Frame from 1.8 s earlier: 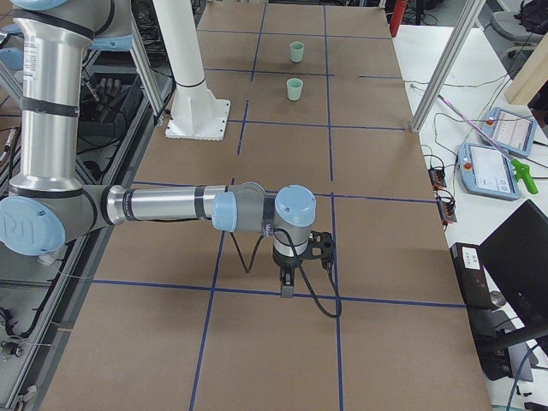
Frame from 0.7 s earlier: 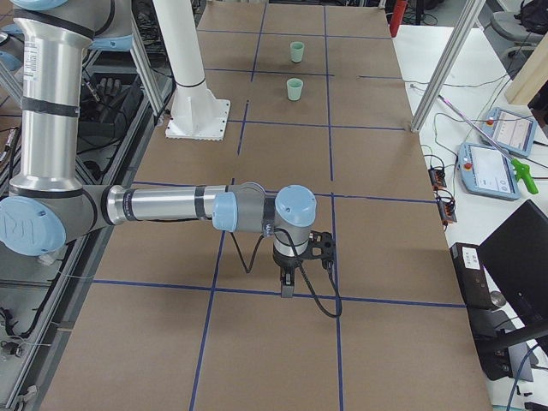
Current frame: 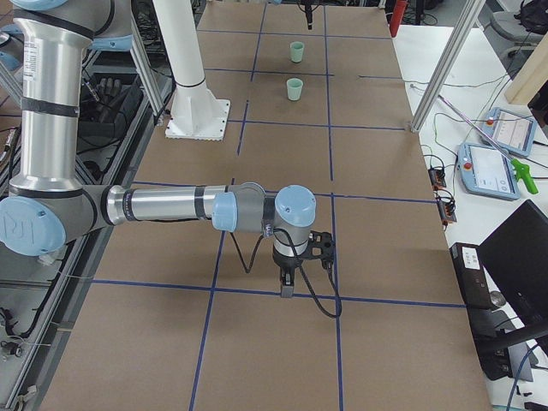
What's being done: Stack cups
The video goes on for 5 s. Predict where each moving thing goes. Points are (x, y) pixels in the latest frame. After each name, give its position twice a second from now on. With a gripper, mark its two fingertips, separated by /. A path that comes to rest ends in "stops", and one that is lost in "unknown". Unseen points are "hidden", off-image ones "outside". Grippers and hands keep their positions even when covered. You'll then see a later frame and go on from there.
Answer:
pale green cup: (296, 51) (296, 51) (296, 52) (296, 52) (297, 51) (298, 48) (300, 50) (304, 55) (301, 62) (298, 68) (296, 73)
right gripper: (310, 30)/(310, 27) (306, 42)/(306, 39) (302, 45)/(302, 42) (298, 47)/(298, 44) (297, 47)/(297, 44) (298, 44)/(298, 42) (300, 45)/(300, 43) (302, 50)/(303, 47) (299, 56)/(300, 54) (295, 63)/(297, 61) (293, 68)/(295, 65)

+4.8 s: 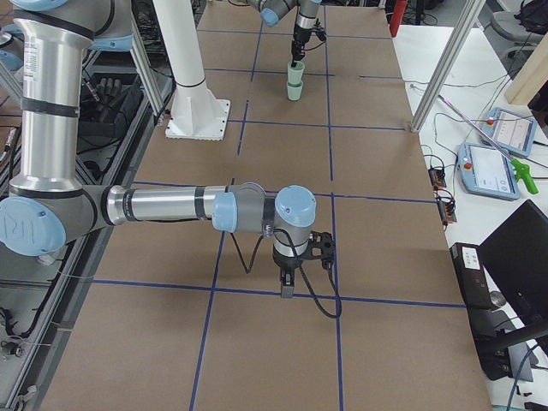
pale green cup: (295, 73) (296, 74) (296, 76) (295, 85) stops
right gripper: (293, 68)/(295, 65) (294, 69)/(295, 66) (295, 70)/(296, 67) (296, 72)/(297, 68) (301, 54)/(302, 50) (307, 36)/(307, 33) (309, 27)/(309, 24) outside outside outside outside

